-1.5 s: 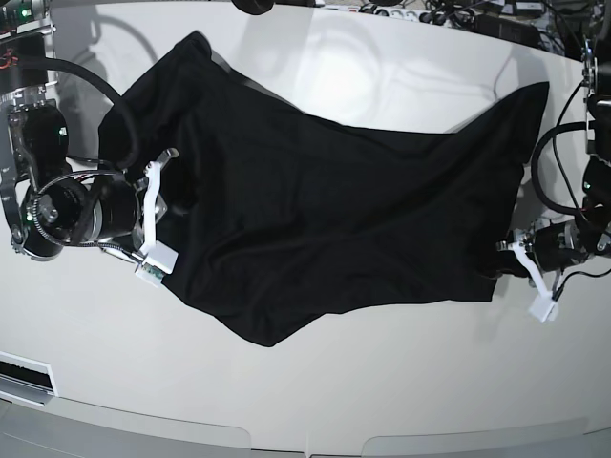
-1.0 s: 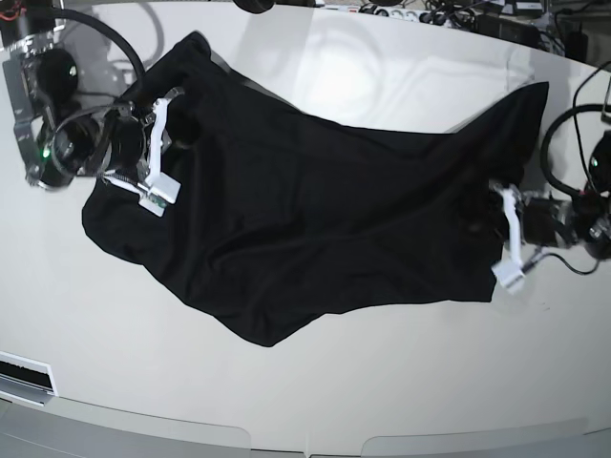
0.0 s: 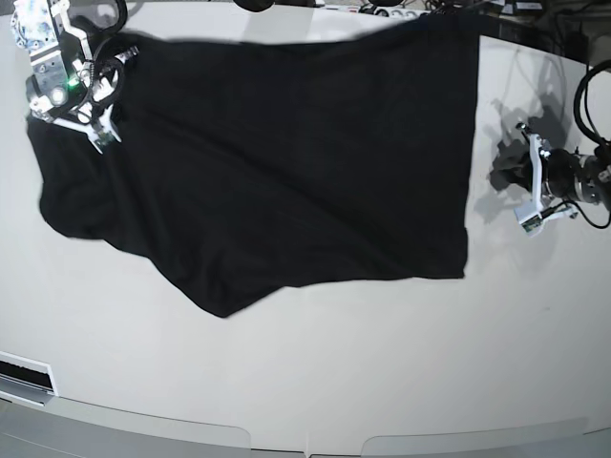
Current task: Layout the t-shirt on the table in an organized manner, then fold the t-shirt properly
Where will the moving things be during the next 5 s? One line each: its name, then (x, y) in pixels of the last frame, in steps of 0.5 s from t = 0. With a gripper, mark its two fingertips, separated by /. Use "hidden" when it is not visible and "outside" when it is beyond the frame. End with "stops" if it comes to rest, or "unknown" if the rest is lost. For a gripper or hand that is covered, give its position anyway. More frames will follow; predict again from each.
black t-shirt: (266, 156) (267, 152) (267, 148) (279, 145) (298, 144) (317, 143) (328, 141) (338, 139) (348, 137) stops
robot's left gripper: (512, 179)/(512, 179) (460, 184)/(460, 183) (412, 111)/(412, 110) (477, 116)/(477, 116) (497, 128)/(497, 127) (517, 130)/(517, 129) (512, 124)/(511, 124) (509, 126)/(509, 125) (508, 148)/(507, 148) (505, 154)/(505, 154) (499, 152)/(498, 152)
robot's right gripper: (100, 74)/(99, 75) (110, 49)/(109, 50) (118, 61)/(117, 62) (177, 108)/(176, 109) (161, 227)/(128, 246) (164, 226)/(135, 236) (185, 224)/(183, 225) (223, 207)/(222, 209) (250, 106)/(245, 116) (244, 181)/(209, 227) (222, 230)/(191, 242)

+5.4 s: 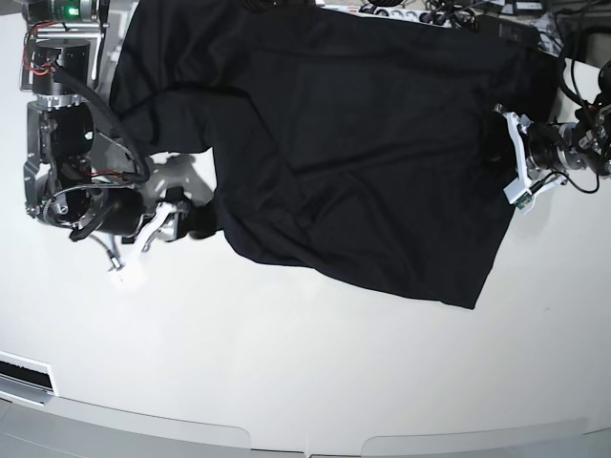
black t-shirt: (347, 136) (347, 136) (344, 138) (326, 147) (297, 158) (299, 154) (342, 173) (344, 173) (336, 173) (290, 172) (292, 173)
robot's left gripper: (498, 152)/(498, 152) (495, 152)/(495, 152) (495, 152)/(495, 152) (494, 152)/(494, 152) (489, 152)/(489, 152) (487, 156)/(487, 156) (564, 171)/(563, 170) (528, 169)/(528, 168) (490, 206)/(489, 205) (522, 231)/(521, 231) (481, 202)/(481, 202)
robot's right gripper: (217, 228)/(192, 236) (224, 228)/(210, 232) (217, 233)/(216, 233) (187, 307)/(186, 307) (171, 365)/(170, 366) (253, 288)/(228, 313) (216, 336)/(186, 353) (224, 240)/(223, 241) (189, 197)/(188, 198) (121, 203)/(120, 204) (163, 259)/(162, 260)

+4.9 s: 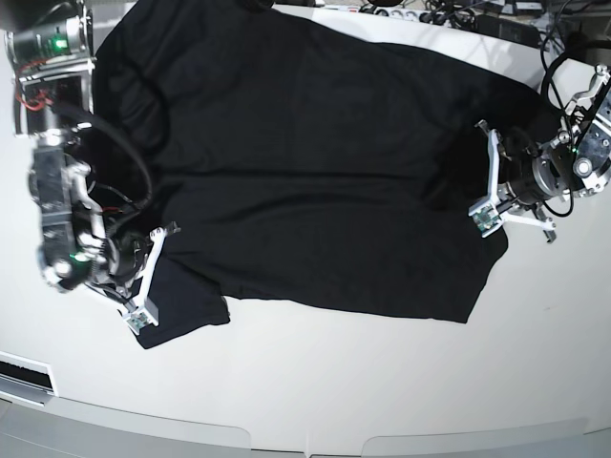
black t-shirt: (293, 172) (286, 178) (279, 184) (274, 193) (271, 206) (269, 212) (269, 213) (269, 214) (269, 213) (271, 216) (273, 222)
robot's left gripper: (490, 210)/(490, 210) (476, 184)/(475, 183) (484, 132)/(483, 131) (448, 132)/(447, 132) (471, 181)/(470, 181) (468, 180)/(467, 180) (468, 181)/(468, 180) (468, 180)/(468, 180) (468, 180)/(467, 180) (466, 180)/(466, 179) (466, 175)/(465, 175)
robot's right gripper: (148, 267)/(147, 268) (176, 131)/(175, 132) (165, 109)/(164, 109) (148, 181)/(147, 182) (180, 155)/(180, 156) (223, 48)/(222, 49) (209, 54)/(196, 65) (173, 74)/(152, 92) (162, 79)/(139, 96) (146, 130)/(143, 133) (184, 176)/(181, 179)

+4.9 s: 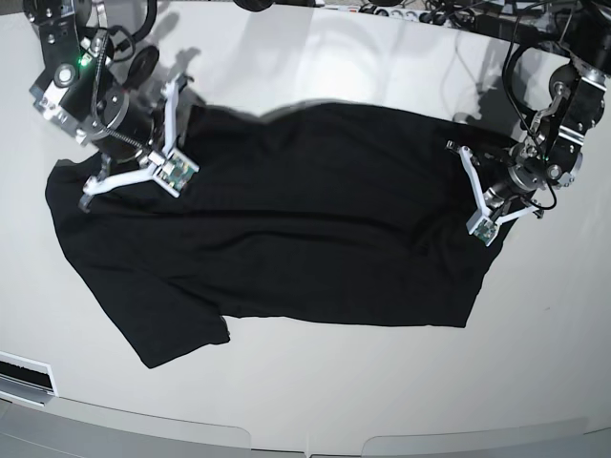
black t-shirt: (273, 221) (273, 222) (273, 223) (273, 223) (273, 224) (271, 206) (271, 199) (273, 196) (272, 191) stops
robot's right gripper: (180, 178)/(177, 181) (172, 218)/(150, 235) (242, 129)/(221, 160) (225, 112)/(201, 138) (219, 120)/(199, 140) (235, 47)/(234, 50) outside (312, 0)/(304, 17) (247, 60)/(239, 73) (176, 122)/(175, 123) (156, 108)/(155, 109)

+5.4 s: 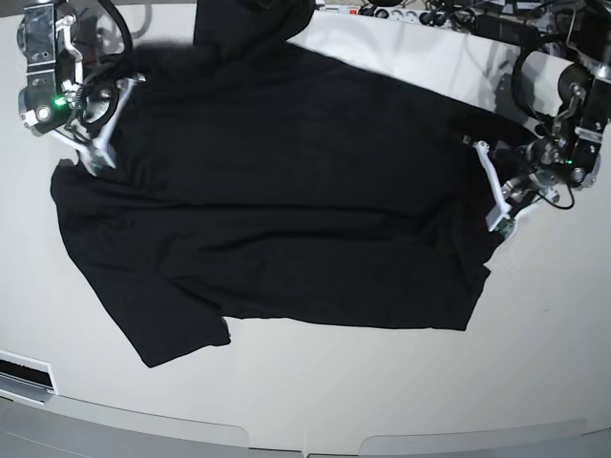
black t-shirt: (270, 184) (241, 165) (235, 161) stops
robot's left gripper: (487, 162)/(487, 161) (482, 174)/(482, 174) (486, 142)/(485, 142) (530, 140)/(504, 136) (504, 107)/(486, 102) (492, 94)/(492, 94) (505, 97)/(504, 97) (506, 110)/(505, 110) stops
robot's right gripper: (101, 76)/(100, 77) (75, 74)/(74, 75) (105, 113)/(104, 113) (142, 99)/(124, 115) (142, 105)/(124, 121) (134, 138)/(114, 152) (73, 75)/(54, 78) (59, 42)/(36, 35) (55, 21)/(33, 11) (75, 27)/(57, 18) (36, 44)/(35, 44)

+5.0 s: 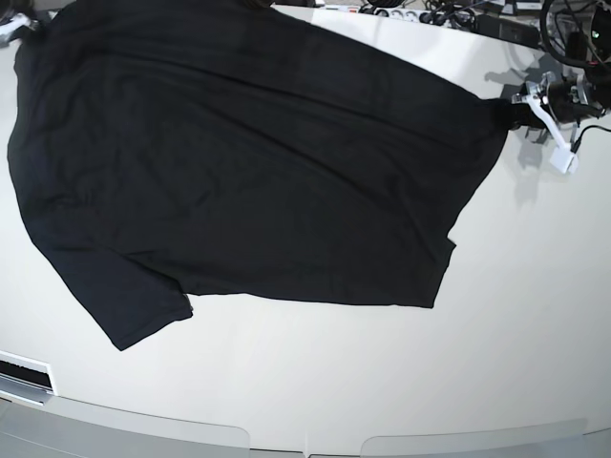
black t-shirt: (232, 158) (229, 158) (233, 154) (236, 144) (238, 134) (237, 132) (235, 139) (236, 143) stops
robot's left gripper: (505, 109)/(504, 109) (494, 114)/(493, 113) (494, 79)/(493, 79) (512, 25)/(512, 24) outside (496, 27)/(495, 26) (530, 87)/(530, 86) (524, 99)/(523, 99) (531, 108)/(530, 107) (535, 117)/(534, 116) (535, 117)/(534, 116)
robot's right gripper: (36, 44)/(35, 44) (26, 39)/(25, 39) (40, 25)/(38, 24) (30, 20)/(28, 21) (17, 30)/(15, 31) (13, 34)/(11, 34) (0, 59)/outside outside (20, 80)/(18, 80) (15, 64)/(12, 64) (15, 28)/(13, 28)

